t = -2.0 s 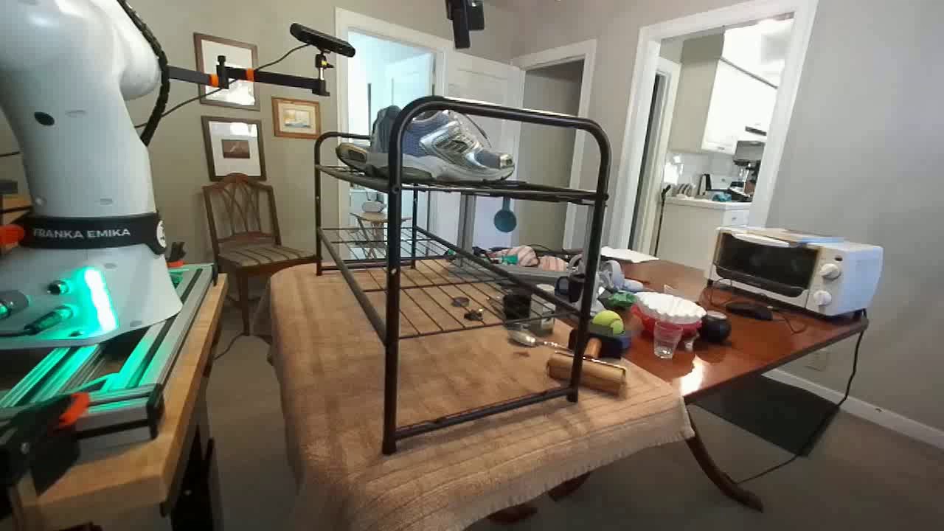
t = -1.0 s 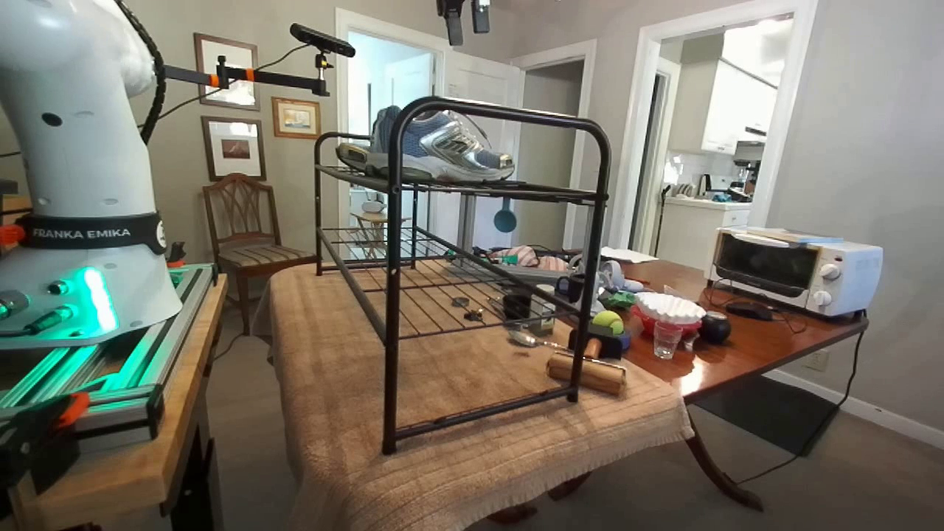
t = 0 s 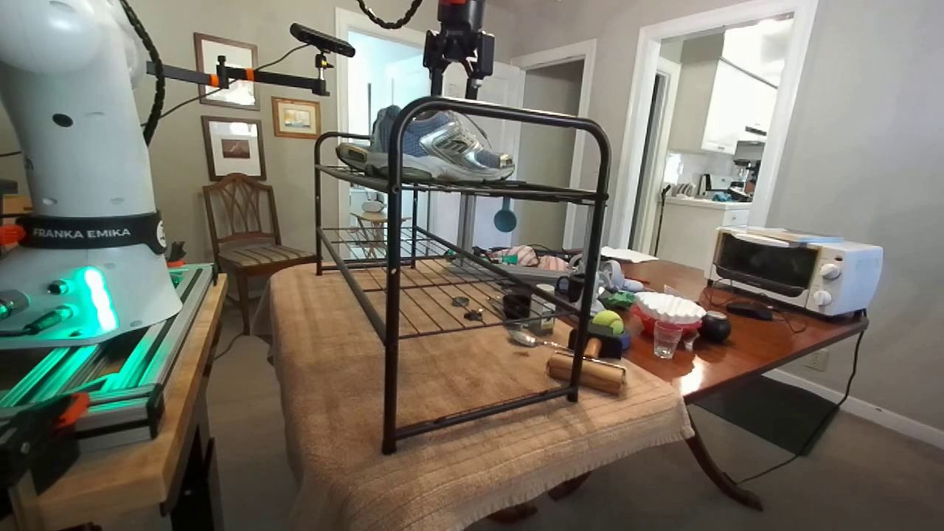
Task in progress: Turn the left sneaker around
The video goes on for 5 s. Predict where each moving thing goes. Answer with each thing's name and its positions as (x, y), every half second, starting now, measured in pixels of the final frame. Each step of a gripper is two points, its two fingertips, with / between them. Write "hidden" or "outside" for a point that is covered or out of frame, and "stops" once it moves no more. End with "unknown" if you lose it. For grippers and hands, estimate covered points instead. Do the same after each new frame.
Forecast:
gripper: (469, 104)/(437, 99) (462, 113)/(430, 107) (465, 111)/(434, 105) (468, 115)/(439, 112) (466, 125)/(439, 125) (463, 128)/(436, 129) (463, 130)/(439, 132) (455, 142)/(444, 142) (448, 141)/(445, 141) (441, 131)/(437, 131) (440, 137)/(437, 137)

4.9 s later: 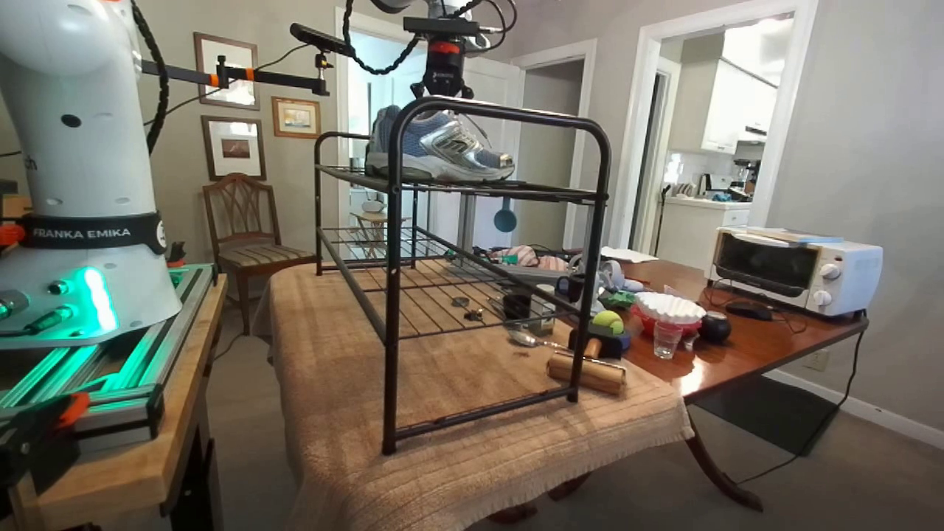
gripper: (441, 136)/(437, 135) (443, 135)/(428, 134) (446, 121)/(412, 120) (428, 126)/(398, 125) (430, 137)/(405, 136) (424, 144)/(407, 144) (419, 147)/(415, 147) (414, 145)/(411, 145) (406, 141)/(403, 141) (400, 141)/(396, 141) (394, 142)/(389, 141)

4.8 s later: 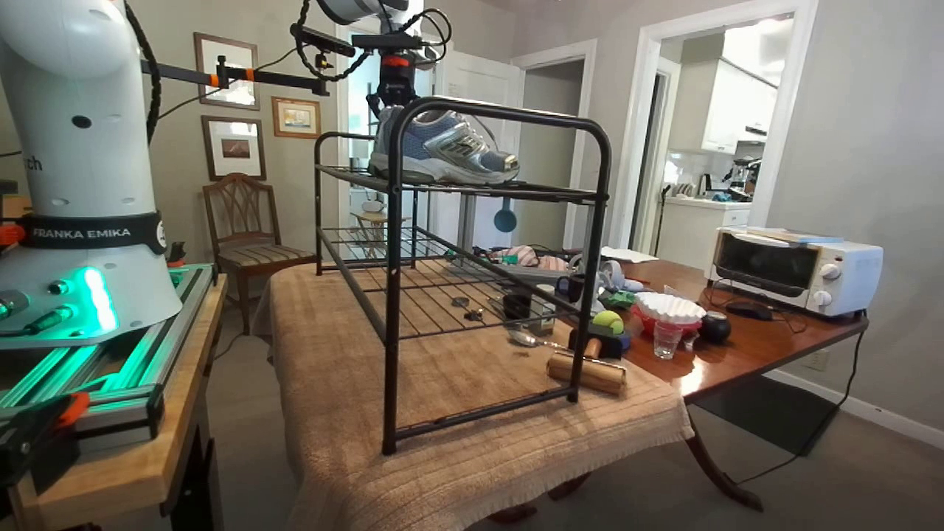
gripper: (396, 142)/(392, 142) (391, 141)/(386, 141) (388, 137)/(383, 136) (383, 128)/(379, 127) (375, 128)/(370, 127) (372, 126)/(368, 124) (375, 125)/(371, 123) (379, 127)/(373, 124) (389, 123)/(365, 112) (394, 120)/(360, 109) (403, 125)/(375, 116)

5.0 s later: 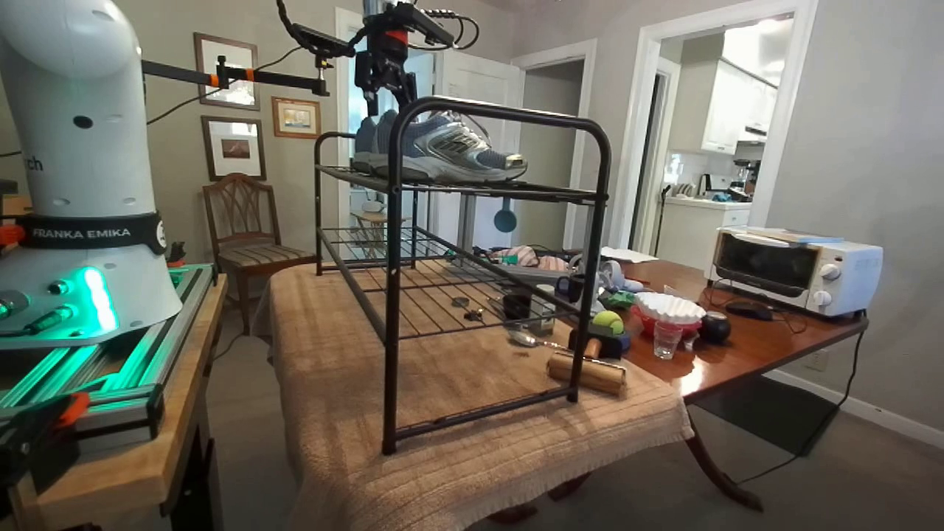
gripper: (403, 125)/(375, 116) (406, 130)/(384, 121) (411, 134)/(391, 127) (408, 140)/(401, 137) (408, 139)/(407, 138) (405, 139)/(405, 138) (403, 137)/(403, 136) (406, 137)/(407, 136) (407, 138)/(408, 138) (406, 135)/(411, 129) (402, 128)/(404, 122)

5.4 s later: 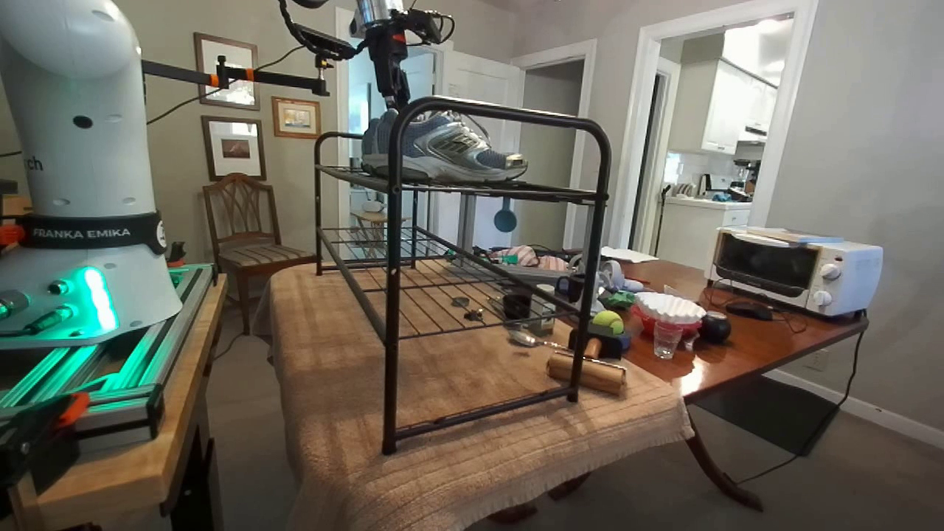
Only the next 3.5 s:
gripper: (405, 121)/(396, 118) (412, 115)/(387, 114) (414, 112)/(376, 111) (412, 104)/(366, 104) (425, 94)/(380, 96) (431, 83)/(393, 89) (429, 72)/(404, 80) (427, 56)/(416, 67)

